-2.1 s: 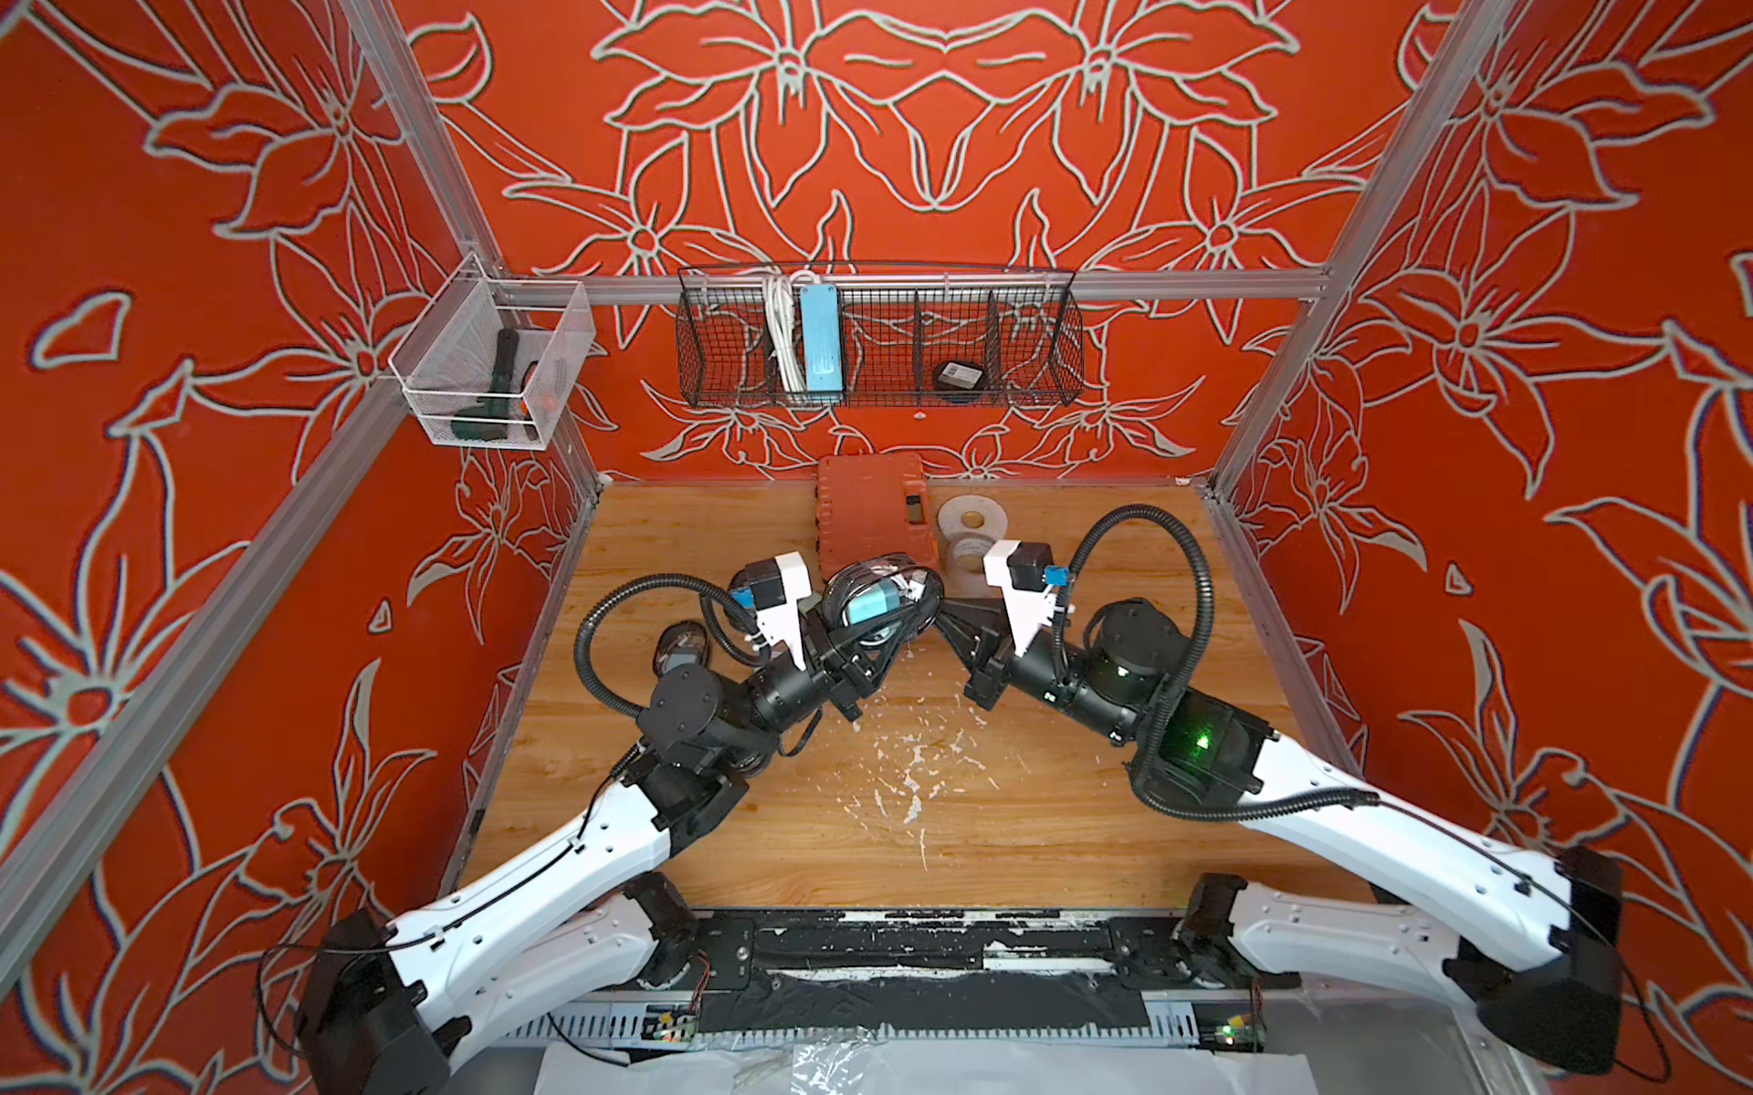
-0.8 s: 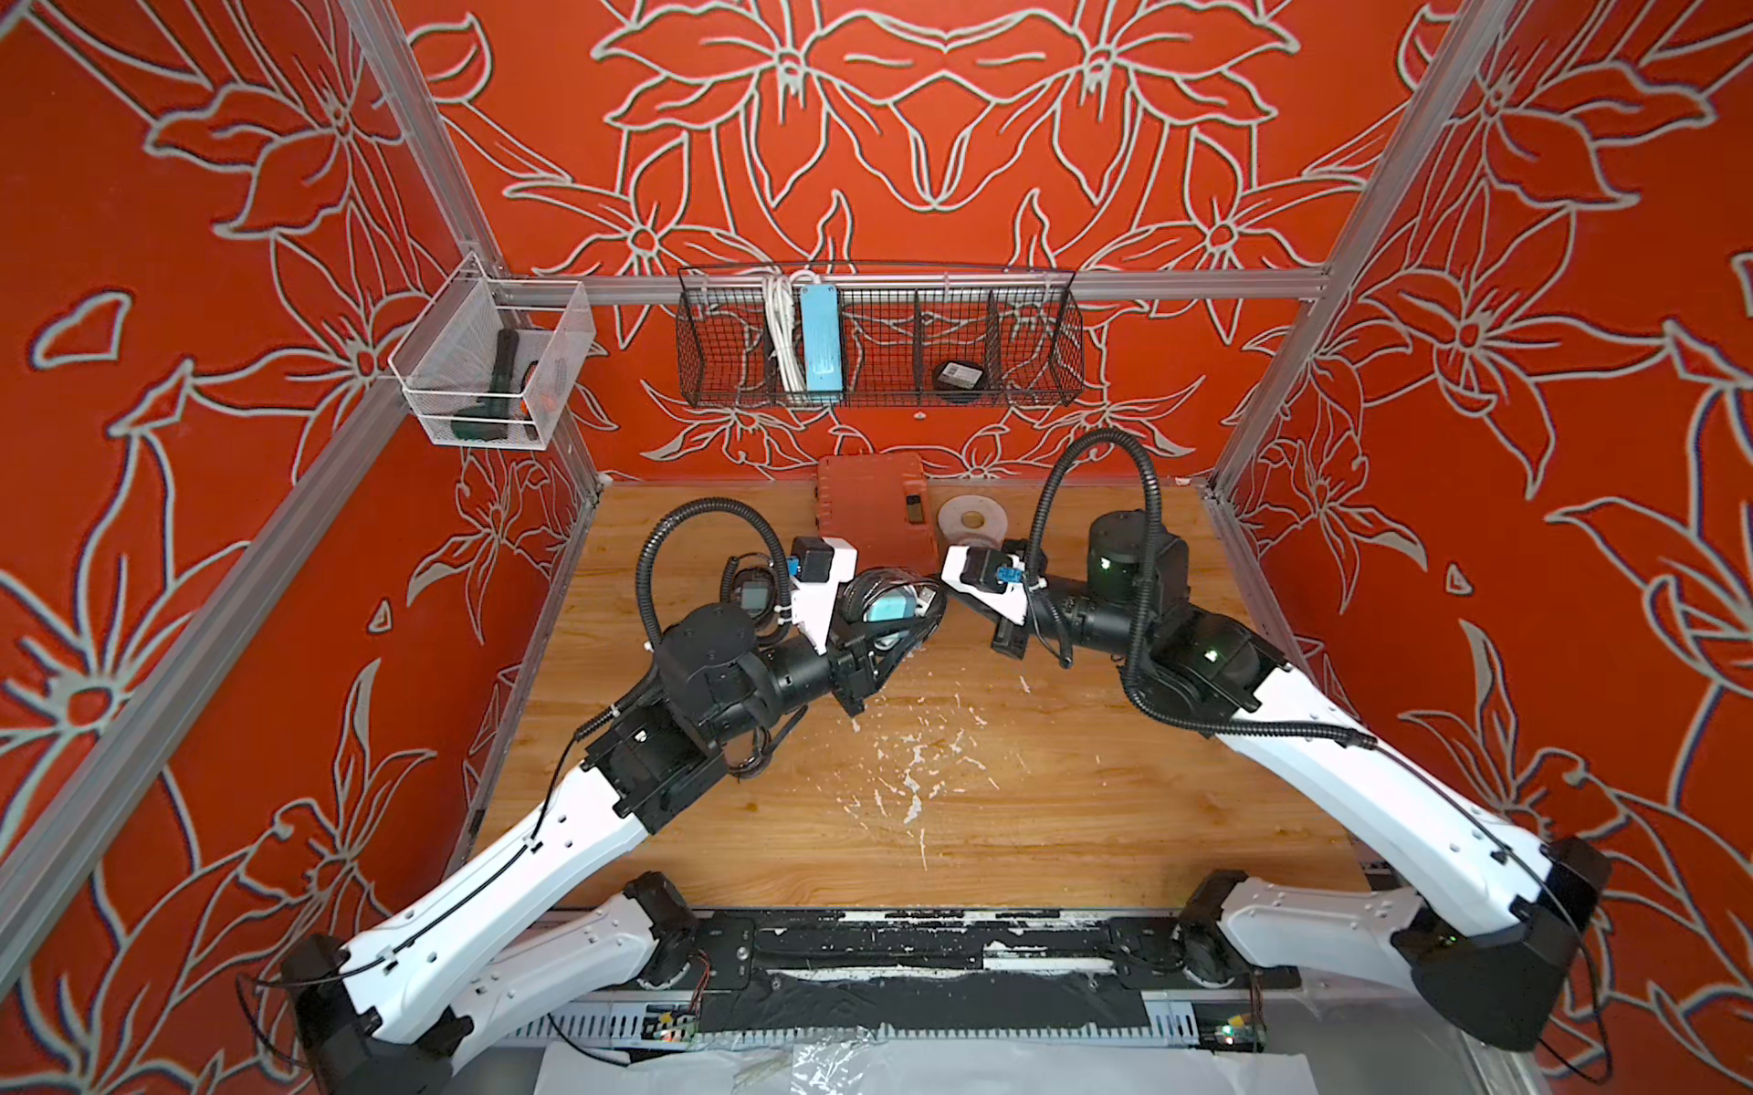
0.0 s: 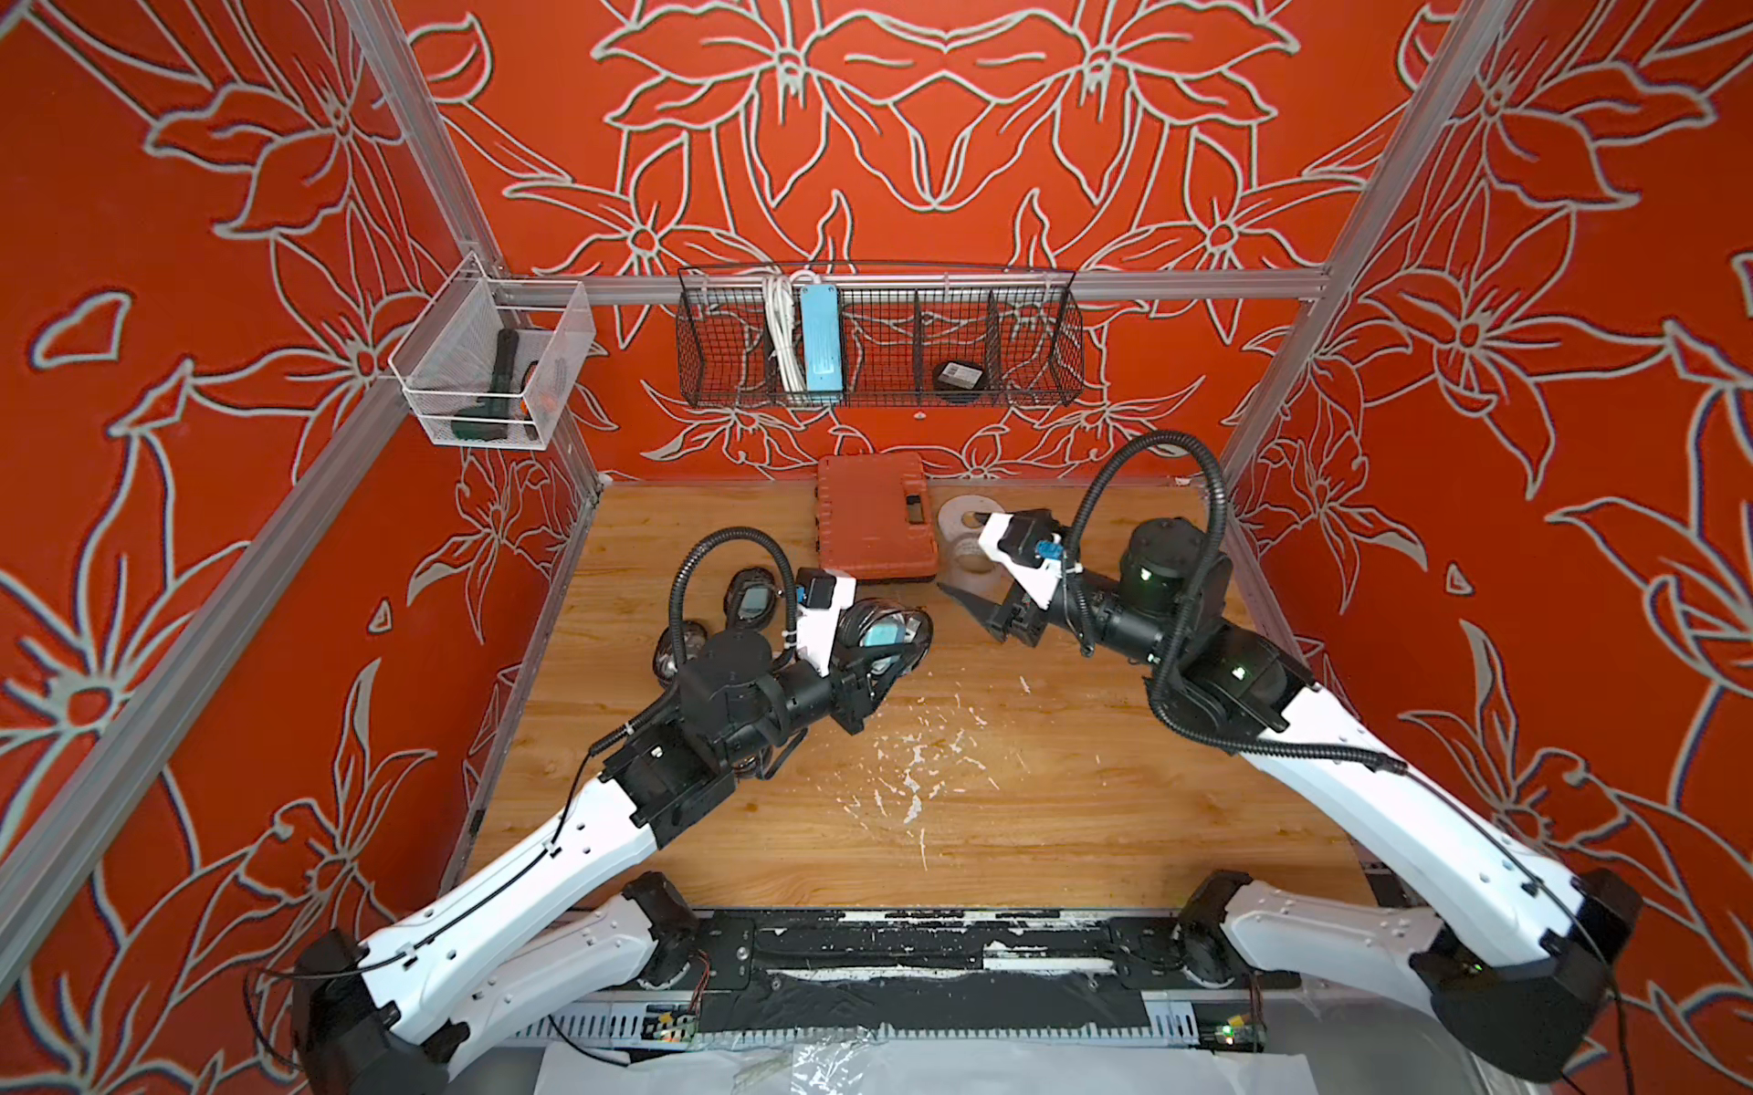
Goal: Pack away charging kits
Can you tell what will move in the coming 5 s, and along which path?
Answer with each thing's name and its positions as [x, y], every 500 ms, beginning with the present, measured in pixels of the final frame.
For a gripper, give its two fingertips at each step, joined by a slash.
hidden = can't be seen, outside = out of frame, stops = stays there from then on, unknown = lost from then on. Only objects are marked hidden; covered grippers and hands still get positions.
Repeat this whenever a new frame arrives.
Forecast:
black zip pouch with teal charger: [885, 635] [852, 646] [867, 671] [882, 667] [911, 641] [907, 648] stops
left gripper: [898, 643]/[904, 660] [852, 652]/[860, 668] [871, 671]/[882, 686] [887, 662]/[900, 674] [914, 633]/[928, 644] [905, 638]/[923, 658] [801, 656]/[825, 679] [735, 667]/[765, 693] [760, 727]/[783, 737] stops
right gripper: [948, 567]/[937, 586] [1005, 646]/[1000, 660] [1031, 664]/[1031, 701] [1045, 671]/[1048, 719] [1046, 671]/[1051, 722] [1048, 671]/[1054, 723] [1065, 666]/[1065, 719] [1089, 656]/[1078, 705] stops

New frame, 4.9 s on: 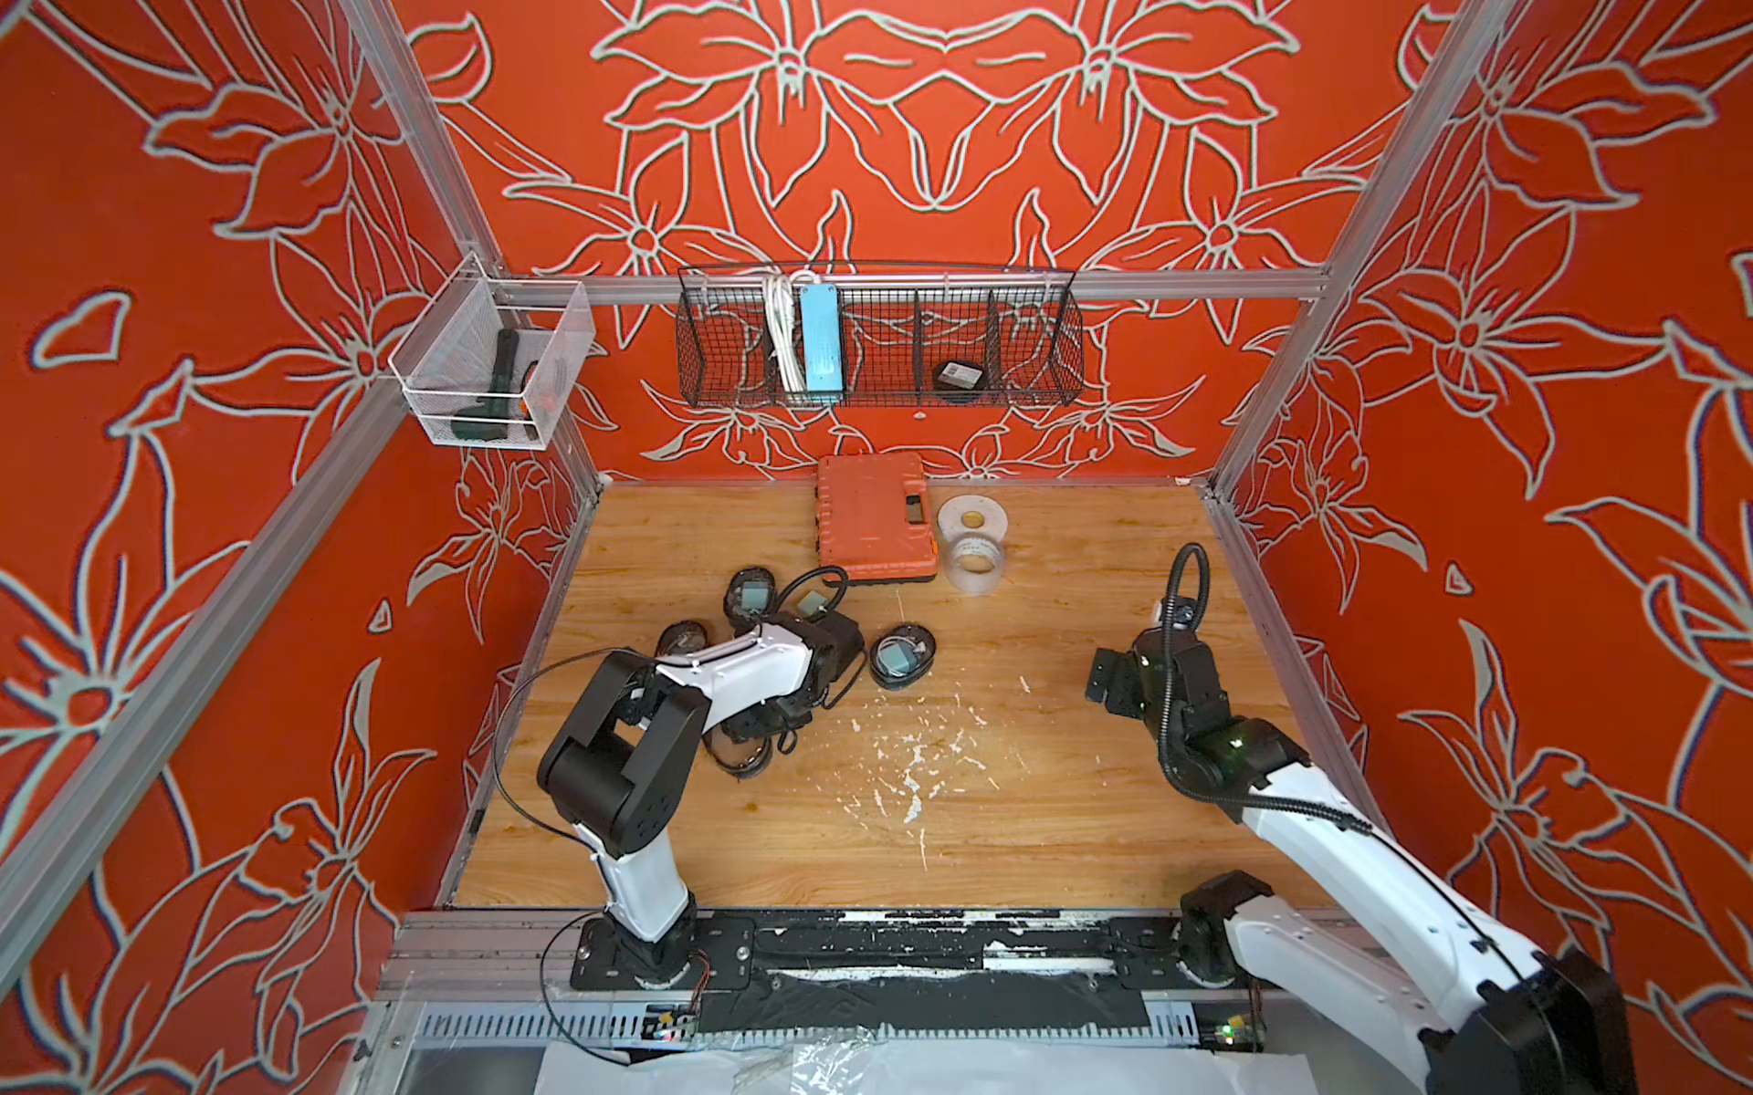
black zip pouch with clear window: [740, 745] [731, 745] [731, 734] [693, 674] [682, 657] [682, 657] [766, 667] [830, 668] [879, 664] [896, 665] [892, 677]
coiled white cable: hidden hidden hidden [775, 671] [775, 671] [775, 671] [867, 663] [910, 666] [920, 676] [910, 677] hidden
left gripper: [764, 728]/[789, 742] [759, 725]/[783, 742] [744, 723]/[765, 738] [680, 678]/[695, 686] [663, 665]/[676, 671] [660, 665]/[674, 671] [746, 671]/[758, 679] [809, 674]/[819, 683] [856, 676]/[864, 686] [873, 680]/[881, 691] [870, 689]/[878, 700]
right gripper: [1098, 649]/[1085, 695] [1096, 649]/[1085, 695] [995, 657]/[1000, 699] [808, 660]/[814, 690] [759, 662]/[767, 684] [759, 668]/[767, 682] [864, 664]/[873, 676] [913, 667]/[921, 678] [925, 674]/[931, 685] [916, 678]/[921, 689] [899, 685]/[904, 696]

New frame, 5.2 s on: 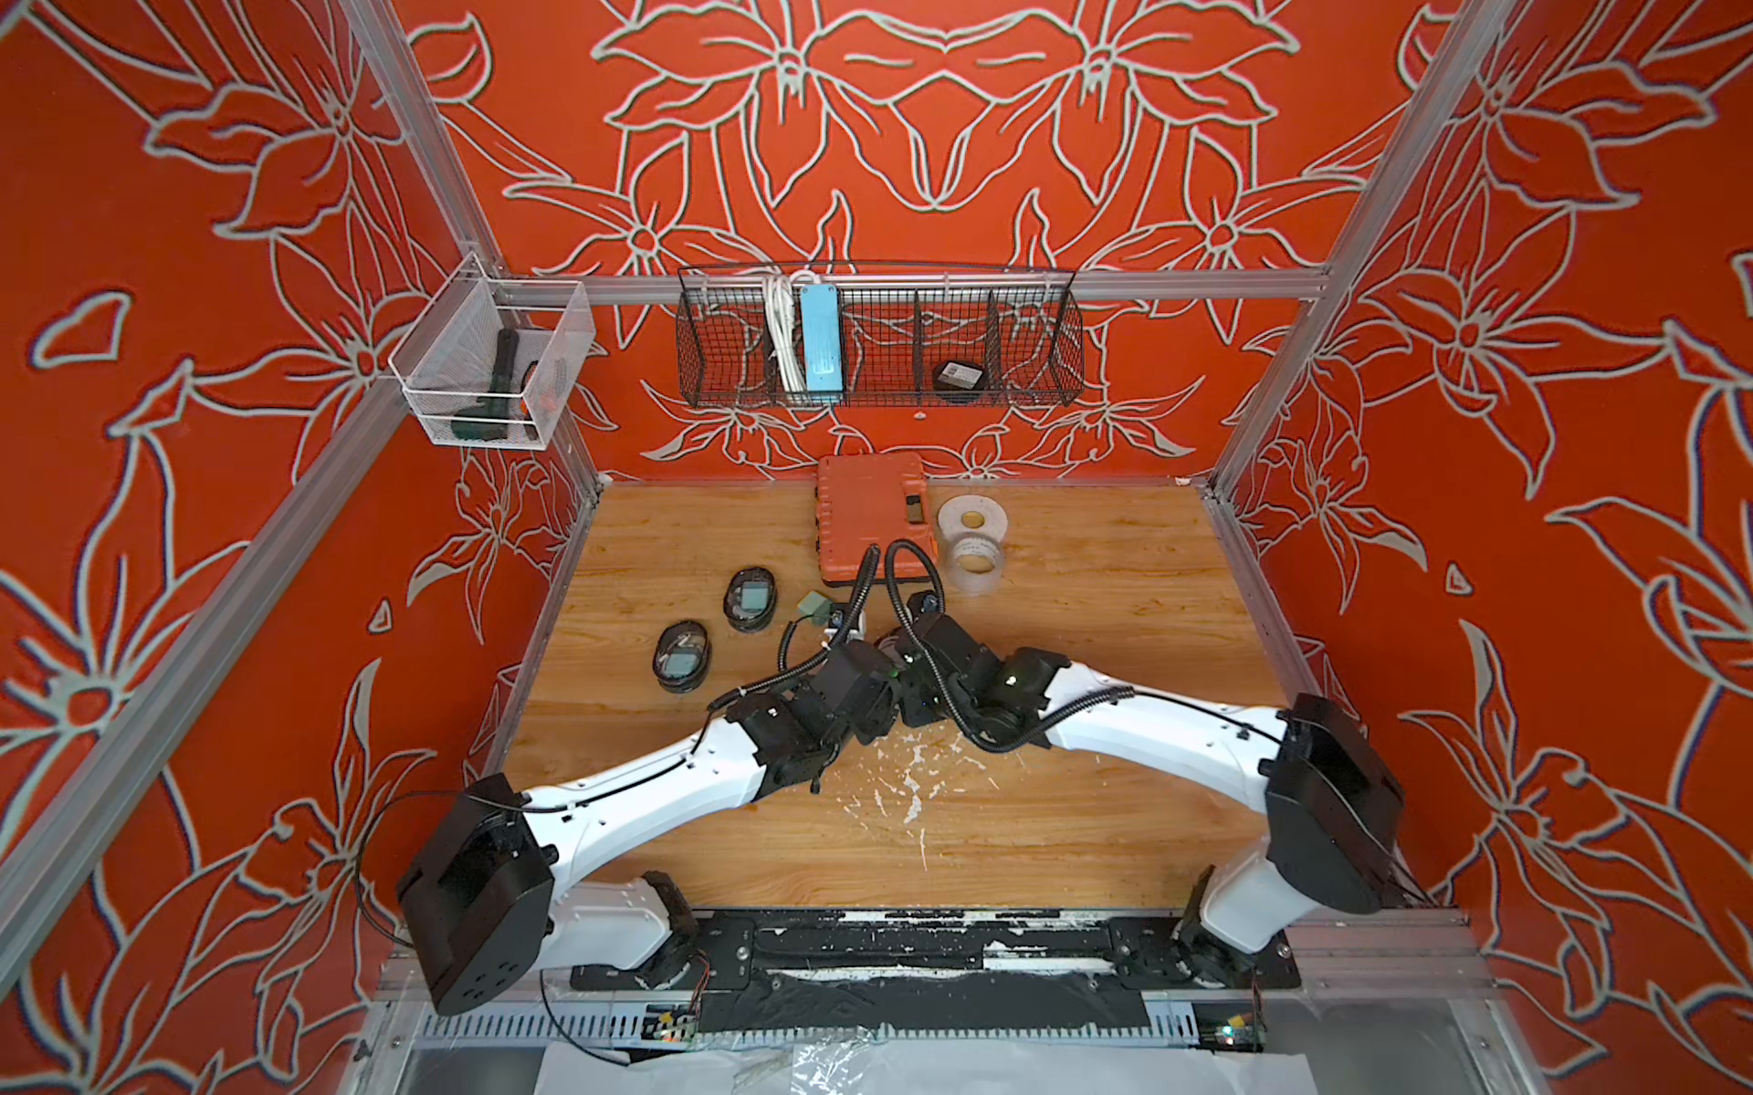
black zip pouch with clear window: [890, 682] [888, 688] [887, 690] [887, 692] [880, 695] [874, 693] [810, 680] [776, 676] stops
left gripper: [868, 693]/[876, 704] [866, 695]/[874, 706] [866, 696]/[874, 707] [868, 698]/[876, 709] [861, 698]/[869, 709] [855, 696]/[863, 706] [795, 683]/[804, 694] [760, 678]/[768, 689] stops
right gripper: [893, 687]/[898, 698] [886, 692]/[892, 703] [885, 693]/[890, 704] [885, 693]/[890, 704] [877, 693]/[885, 706] [876, 687]/[885, 709] [859, 656]/[871, 691] [812, 617]/[825, 648] [794, 609]/[808, 637] stops

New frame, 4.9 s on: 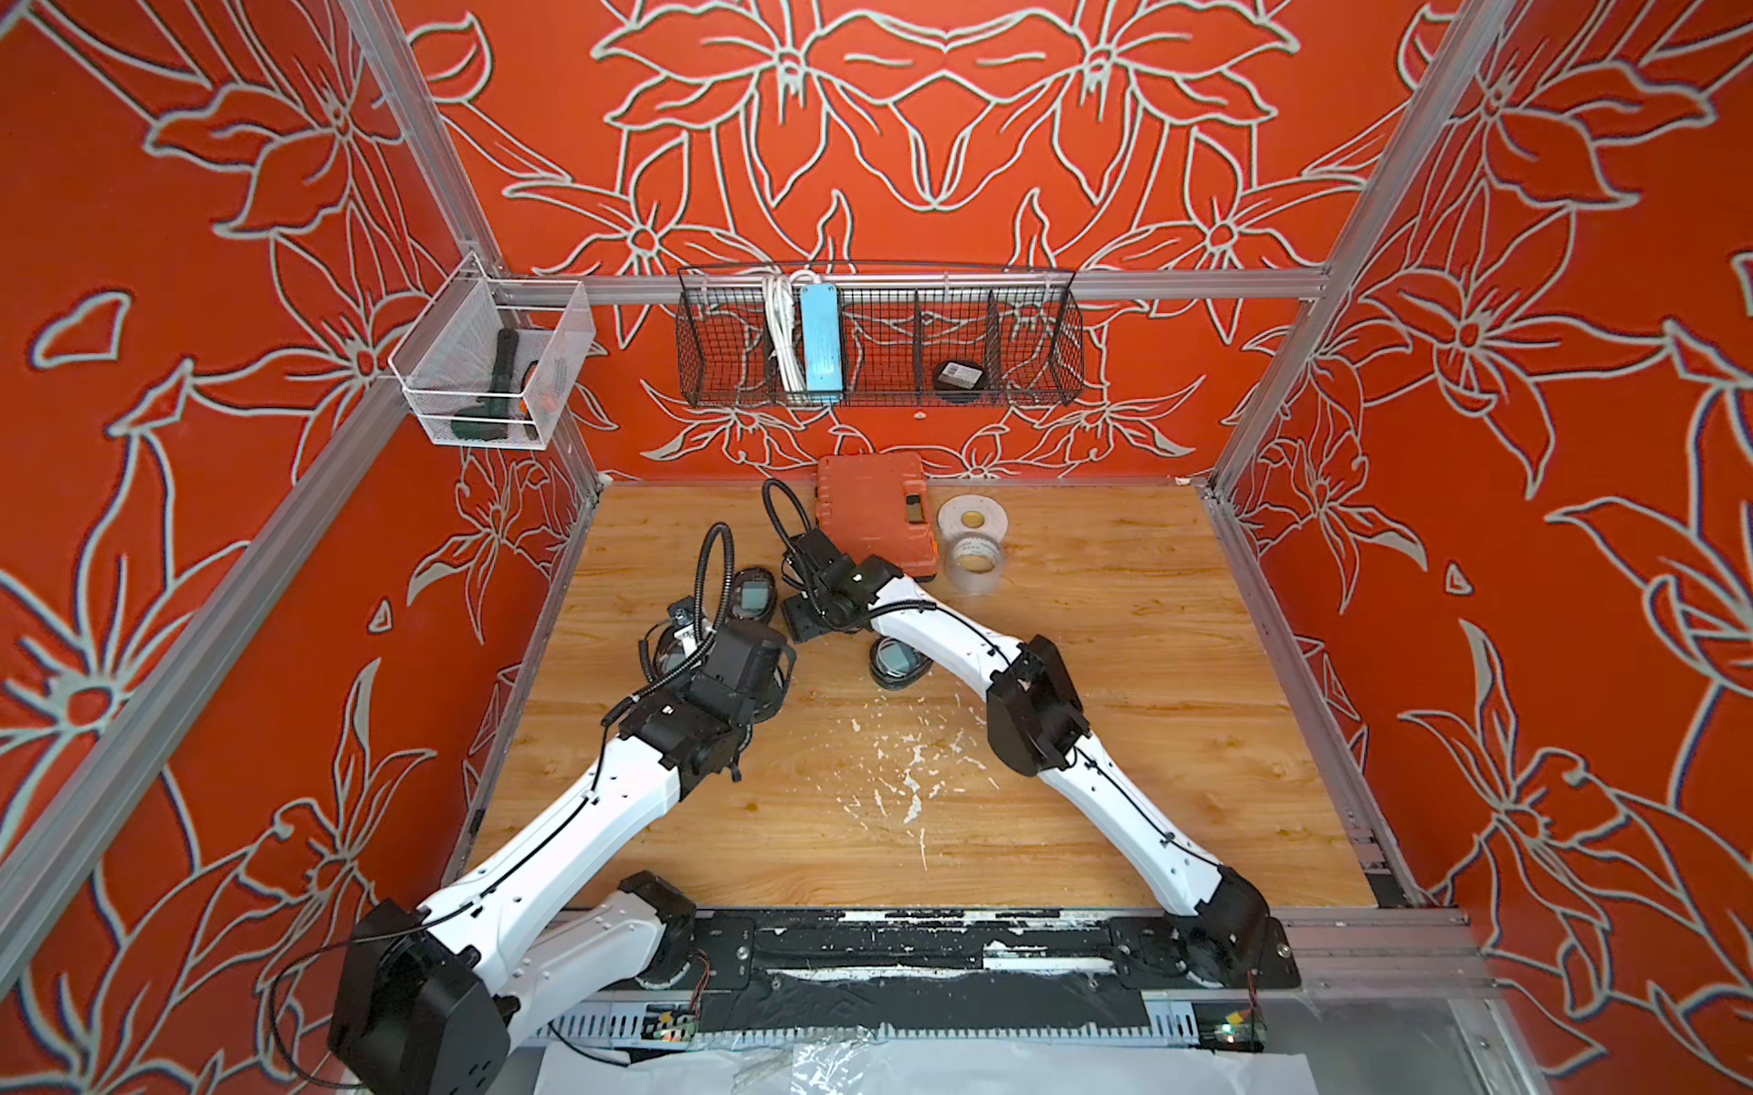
black zip pouch with clear window: [764, 676] [764, 679] [767, 679] [814, 682] [879, 714] stops
coiled white cable: hidden [770, 684] [772, 684] [816, 682] [882, 717] [887, 723] hidden [876, 725] stops
left gripper: [748, 676]/[756, 687] [748, 676]/[756, 687] [750, 676]/[759, 687] [792, 676]/[797, 690] [857, 706]/[863, 720] stops
right gripper: [786, 610]/[800, 638] [783, 605]/[797, 630] [805, 624]/[816, 652] [890, 632]/[901, 660] [937, 676]/[950, 706] [893, 698]/[904, 725] [875, 698]/[883, 725] stops

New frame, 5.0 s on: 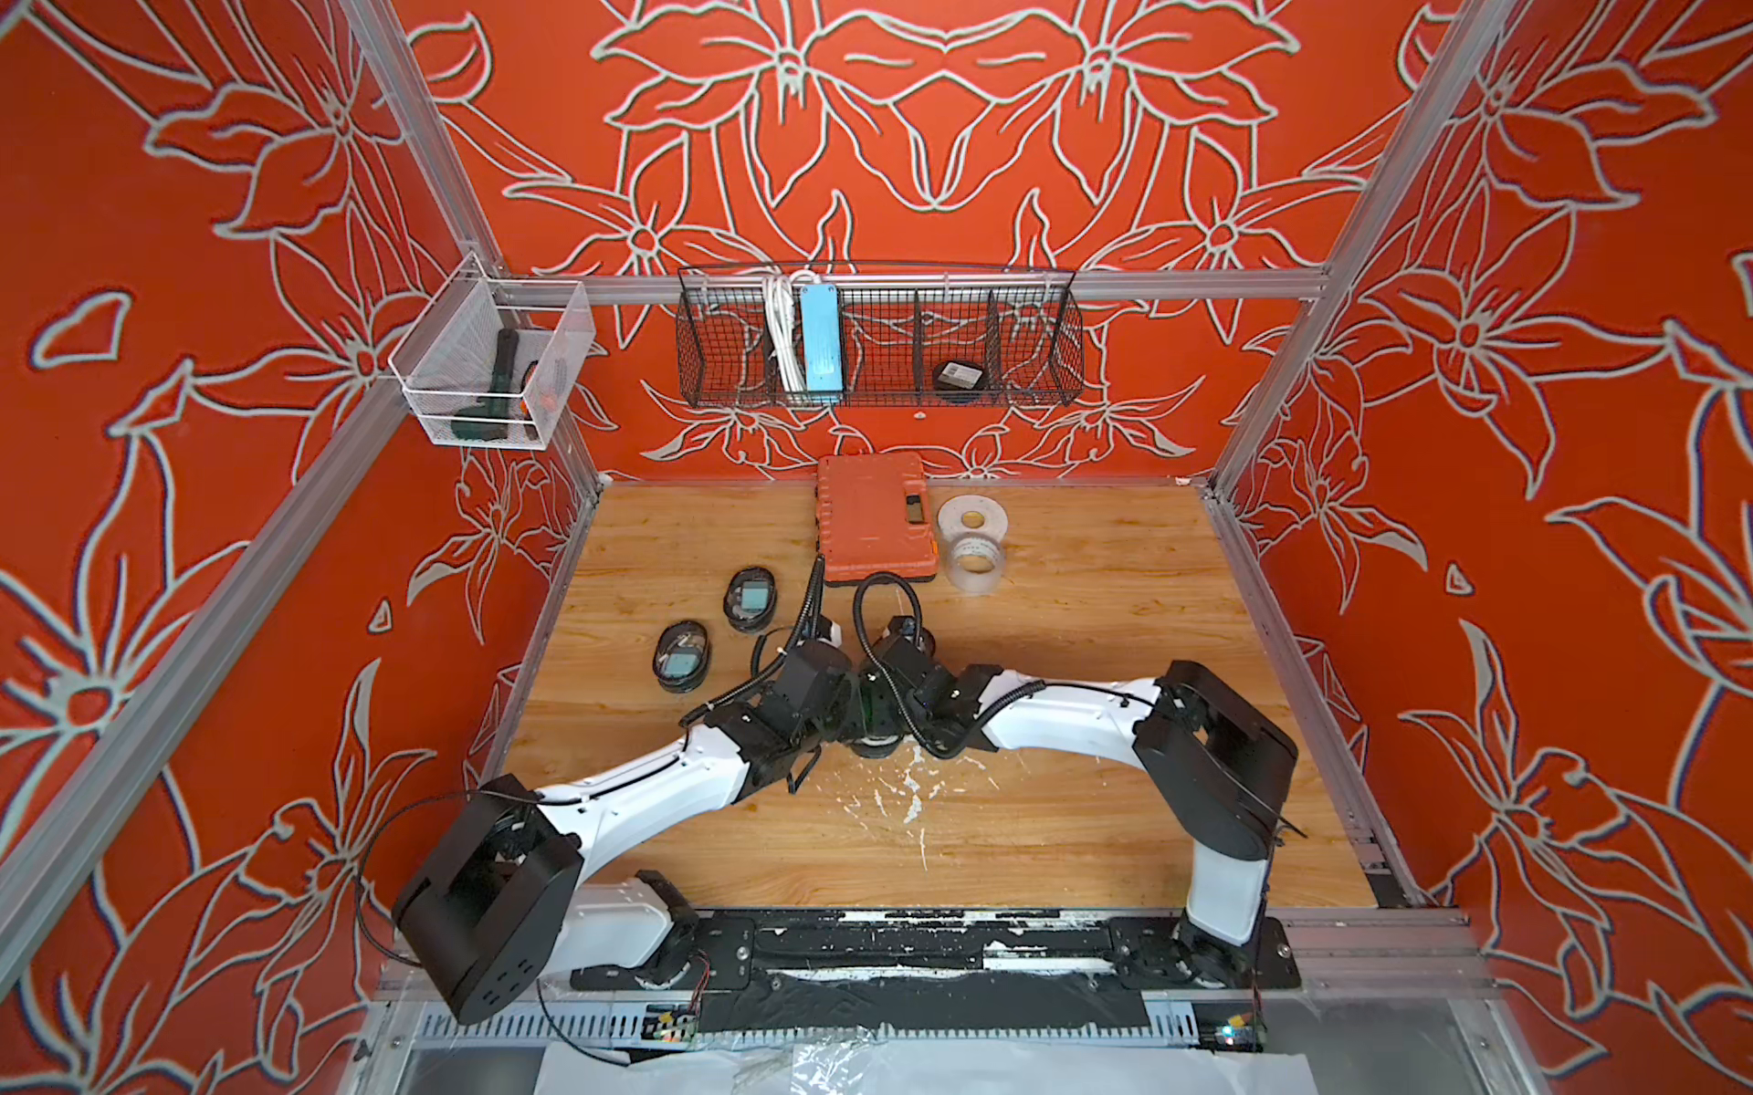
left gripper: [849, 704]/[855, 720] [846, 687]/[849, 717] [820, 668]/[825, 702] [816, 704]/[824, 731] [816, 702]/[826, 728] [816, 700]/[828, 725] [818, 699]/[832, 722] [830, 704]/[841, 720] [848, 695]/[856, 716] [864, 691]/[872, 711] [869, 681]/[874, 706]

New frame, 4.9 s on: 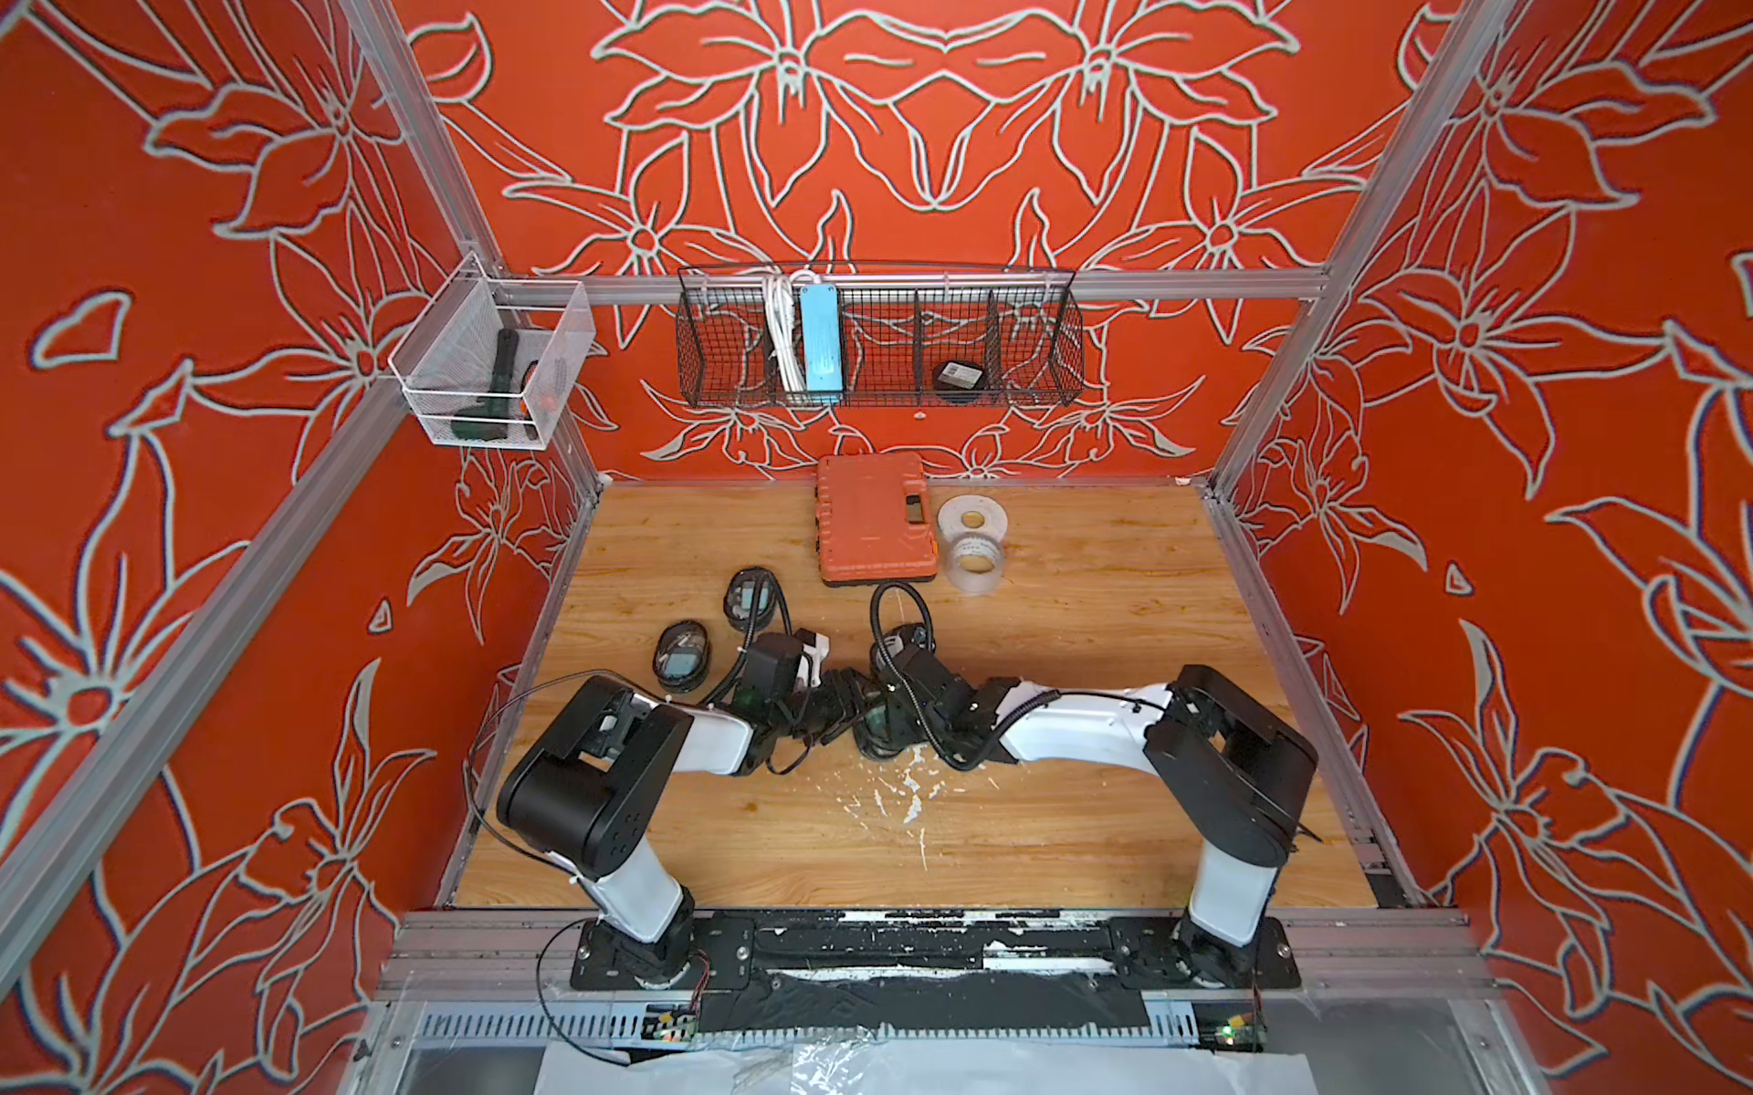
black zip pouch with clear window: [879, 720] [882, 714] [882, 712] [881, 712] [876, 718] [873, 707] [850, 670] [803, 667] [780, 665] stops
small green charger cube: [876, 712] [879, 706] [879, 704] [879, 704] [877, 704] [875, 697] [850, 663] [803, 664] [778, 665] stops
coiled white cable: [879, 725] [882, 720] [882, 717] [881, 718] [877, 723] [876, 712] [854, 675] [810, 670] [789, 668] stops
left gripper: [868, 682]/[874, 706] [871, 676]/[874, 701] [871, 679]/[874, 698] [868, 683]/[870, 702] [863, 693]/[866, 707] [858, 687]/[862, 702] [834, 655]/[841, 671] [789, 647]/[802, 664] [768, 643]/[784, 660] stops
right gripper: [887, 709]/[896, 736] [887, 709]/[896, 736] [887, 709]/[896, 736] [888, 709]/[896, 737] [892, 705]/[901, 739] [905, 697]/[916, 736] [900, 705]/[906, 740] [845, 722]/[833, 756] [802, 727]/[784, 751] [785, 716]/[772, 729] [778, 709]/[766, 723]

